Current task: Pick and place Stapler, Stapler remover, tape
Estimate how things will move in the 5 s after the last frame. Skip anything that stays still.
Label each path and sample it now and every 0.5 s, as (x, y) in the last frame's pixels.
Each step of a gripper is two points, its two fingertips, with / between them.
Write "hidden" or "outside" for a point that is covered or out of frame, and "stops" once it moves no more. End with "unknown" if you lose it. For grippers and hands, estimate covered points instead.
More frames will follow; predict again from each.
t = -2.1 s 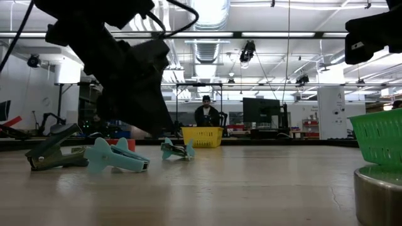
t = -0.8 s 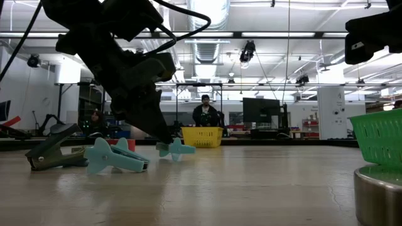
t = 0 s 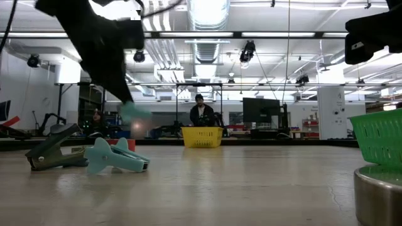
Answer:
robot's left gripper: (131, 100)/(131, 100) (53, 40)/(53, 40) outside outside outside outside (60, 23)/(56, 7) (47, 90)/(40, 80) (49, 113)/(36, 105) (64, 131)/(55, 126) (66, 131)/(56, 125)

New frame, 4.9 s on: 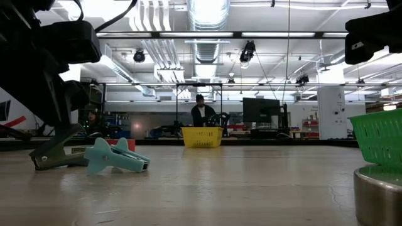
black staple remover: (58, 149) (58, 149) (77, 142) (23, 74) hidden hidden hidden hidden hidden hidden hidden
robot's left gripper: (67, 128)/(58, 122) (64, 135)/(57, 131) (65, 127)/(64, 127) outside outside outside outside outside (64, 38)/(55, 28) (113, 87)/(108, 81) (133, 120)/(123, 113)

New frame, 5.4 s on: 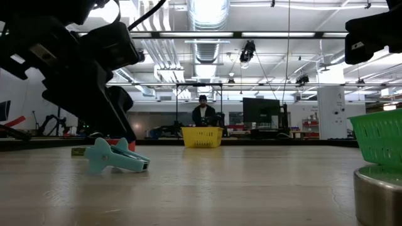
robot's left gripper: (132, 139)/(123, 135) (130, 149)/(123, 147) (123, 145)/(123, 145) outside outside outside outside outside outside (75, 101)/(81, 88) (80, 136)/(95, 130)

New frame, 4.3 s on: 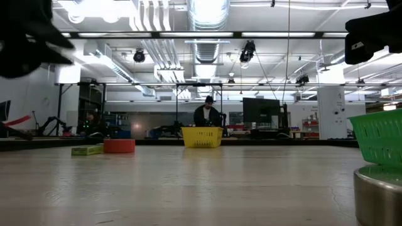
yellow-green staple box: (87, 150) (87, 150) (88, 150) (89, 150) (101, 138) (128, 111) (158, 100) (188, 100) (200, 109) (201, 123) (201, 138)
robot's left gripper: (71, 58)/(71, 43) (80, 126)/(94, 117) (82, 143)/(97, 141) (82, 153)/(93, 154) (86, 147)/(92, 147) (115, 114)/(120, 112) (163, 88)/(169, 85) (188, 92)/(194, 90) (200, 115)/(206, 114) (202, 129)/(209, 128) (197, 128)/(207, 126)

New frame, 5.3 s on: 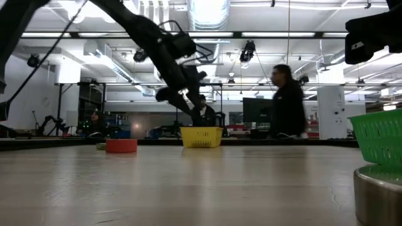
yellow-green staple box: (104, 146) (104, 146) (104, 146) (104, 146) (104, 146) (105, 147) (111, 143) (136, 126) (175, 109) (198, 114) (201, 131)
robot's left gripper: (190, 111)/(200, 108) (136, 94)/(142, 90) (106, 120)/(117, 120) (107, 136)/(118, 138) (102, 143)/(114, 147) (103, 144)/(113, 148) (111, 143)/(116, 145) (140, 124)/(146, 125) (177, 100)/(183, 98) (195, 111)/(201, 111) (194, 119)/(200, 119)

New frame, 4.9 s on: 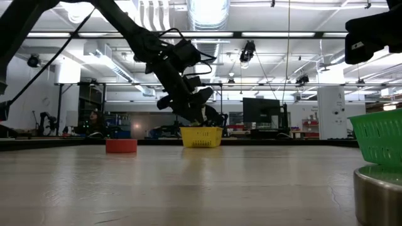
yellow-green staple box: (201, 129) (202, 139) stops
red tape roll: (121, 146) (121, 146) (121, 146) (121, 146) (121, 146) (122, 146) (145, 131) (173, 112) (191, 82) (208, 72) (222, 77)
robot's left gripper: (194, 119)/(200, 119) (193, 120)/(202, 119) (164, 108)/(172, 106) (122, 123)/(129, 122) (117, 139)/(125, 137) (116, 145)/(123, 144) (138, 140)/(139, 139) (170, 116)/(172, 114) (189, 85)/(191, 83) (198, 59)/(201, 58) (219, 76)/(222, 76)
robot's right gripper: (347, 26)/(347, 26) (347, 26)/(347, 26) (347, 26)/(347, 26) (347, 26)/(347, 26) (347, 26)/(347, 26) (347, 26)/(347, 26) (347, 26)/(347, 26) outside (326, 12)/(323, 20) (313, 30)/(311, 54) (297, 39)/(300, 61)

